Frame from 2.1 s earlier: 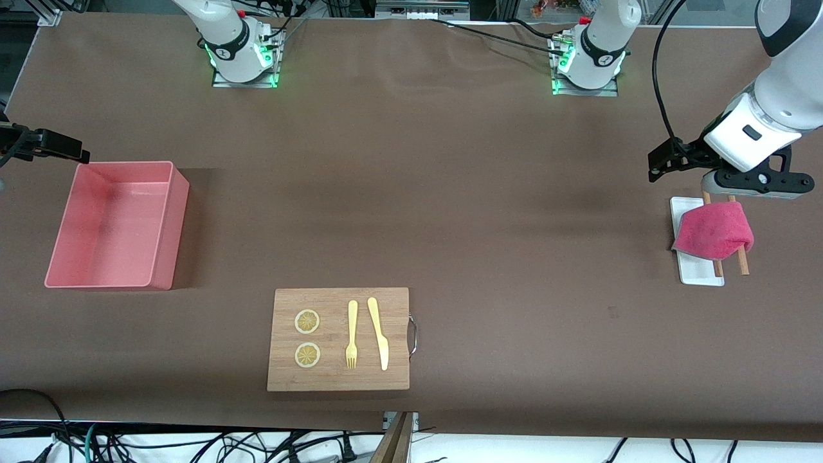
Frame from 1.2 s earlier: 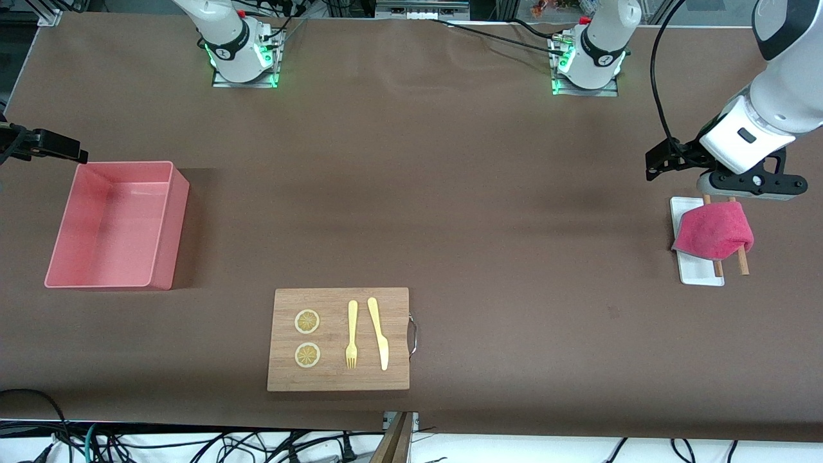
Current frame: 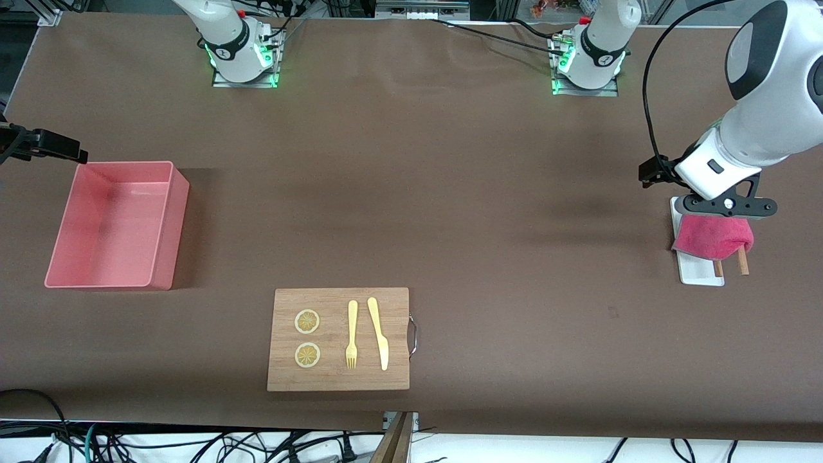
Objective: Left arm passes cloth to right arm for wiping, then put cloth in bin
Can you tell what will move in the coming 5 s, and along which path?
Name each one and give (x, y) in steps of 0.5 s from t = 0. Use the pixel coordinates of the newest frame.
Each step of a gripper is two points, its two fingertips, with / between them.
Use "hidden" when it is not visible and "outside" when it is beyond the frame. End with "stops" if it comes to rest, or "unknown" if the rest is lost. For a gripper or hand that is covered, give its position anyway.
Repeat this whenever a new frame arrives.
pink cloth: (714, 230) (714, 230) (714, 230) (714, 230) (714, 230) (714, 230) (714, 230) (714, 230) (714, 230) (701, 230) (656, 231)
robot's left gripper: (646, 183)/(695, 186) (643, 198)/(681, 187) (635, 230)/(674, 212) (653, 261)/(674, 230) (685, 258)/(688, 225) (677, 257)/(676, 225) (677, 254)/(676, 225) (681, 245)/(680, 234) (681, 240)/(681, 239) (662, 242)/(662, 242) (632, 221)/(632, 220)

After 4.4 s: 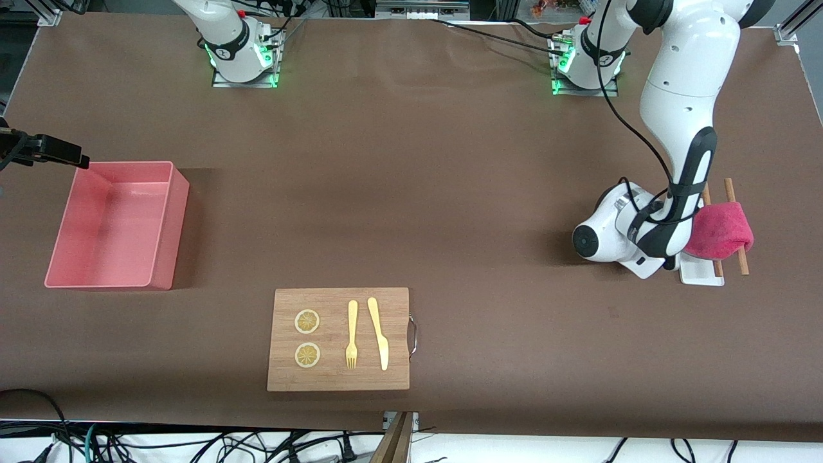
pink cloth: (714, 230) (669, 231) (625, 232) (580, 232) (538, 223) (547, 216) (488, 210) (464, 204) (449, 203) (432, 203) (437, 203)
robot's left gripper: (675, 243)/(675, 242) (643, 227)/(643, 226) (630, 209)/(630, 209) (587, 189)/(587, 188) (557, 173)/(557, 172) (565, 174)/(566, 174) (500, 164)/(501, 163) (465, 158)/(465, 157) (441, 158)/(442, 157) (430, 158)/(431, 157) (430, 158)/(431, 157)
robot's right gripper: (34, 160)/(85, 163) (39, 163)/(89, 166) (60, 178)/(108, 180) (100, 194)/(144, 192) (159, 220)/(198, 217) (217, 229)/(250, 238) (279, 232)/(311, 248) (337, 209)/(364, 233) (379, 192)/(404, 219) (378, 199)/(403, 225) (371, 207)/(398, 230)

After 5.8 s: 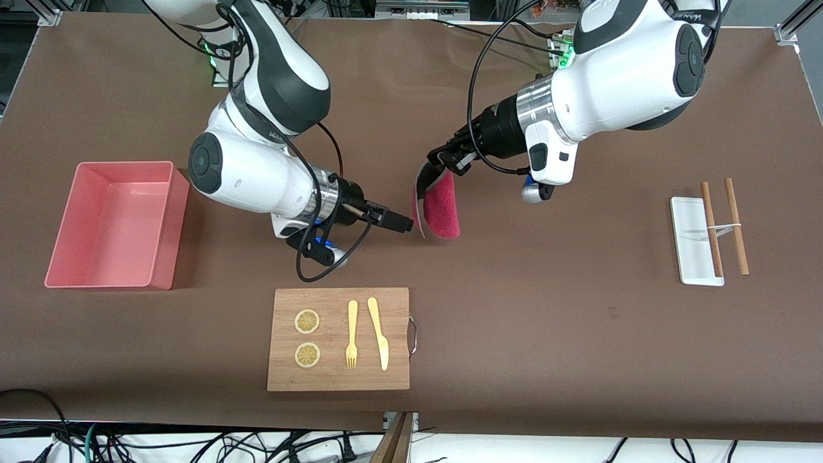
pink cloth: (437, 203) (429, 203) (426, 203) (426, 203) (426, 203) (425, 204) (404, 208) (365, 222) (321, 223) (271, 213) (234, 206)
robot's left gripper: (430, 158)/(431, 157) (420, 159)/(420, 159) (419, 159)/(419, 159) (419, 159)/(419, 159) (419, 159)/(419, 159) (419, 159)/(419, 159) (417, 162)/(421, 156) (413, 169)/(433, 139) (440, 150)/(475, 132) (525, 183)/(565, 181) (641, 203)/(687, 216)
robot's right gripper: (376, 212)/(409, 226) (388, 212)/(422, 223) (377, 212)/(413, 219) (376, 213)/(397, 218) (389, 202)/(399, 204) (394, 192)/(395, 192) (388, 195)/(389, 195) (351, 206)/(352, 206) (284, 210)/(284, 210) (226, 203)/(227, 203) (183, 205)/(183, 205)

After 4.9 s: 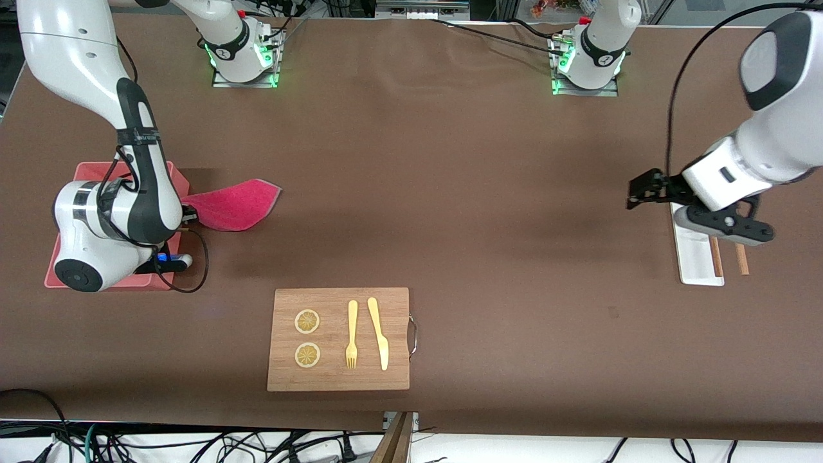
pink cloth: (234, 206) (236, 210) (263, 215) (310, 221) (330, 222) (302, 223) (261, 217) (208, 219) (167, 206) (106, 183) (76, 184)
robot's left gripper: (626, 204)/(671, 216) (665, 177)/(715, 191) (644, 167)/(694, 176) (655, 168)/(708, 176) (654, 165)/(707, 173) (653, 164)/(706, 173) (654, 164)/(707, 173) (654, 164)/(707, 173) (649, 163)/(702, 172) stops
robot's right gripper: (187, 204)/(187, 204) (203, 212)/(204, 212) (261, 220)/(262, 220) (327, 221)/(328, 221) (335, 228)/(335, 228) (275, 226)/(276, 226) (221, 217)/(222, 217) (178, 208)/(178, 208) (133, 185)/(134, 185) (49, 155)/(51, 155) (32, 169)/(33, 169)

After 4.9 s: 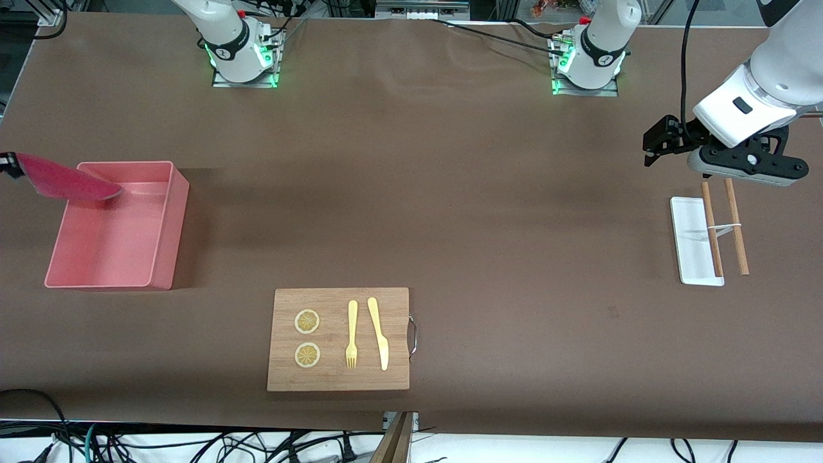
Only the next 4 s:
pink cloth: (67, 180) (119, 201) (131, 209) (131, 207) (131, 203) stops
robot's right gripper: (24, 163)/(25, 163) (80, 186)/(81, 186) (110, 199)/(112, 199) (75, 207)/(103, 204) (33, 206)/(79, 197) (43, 215)/(94, 200) (29, 163)/(86, 161) (55, 125)/(109, 132) (51, 126)/(104, 131)

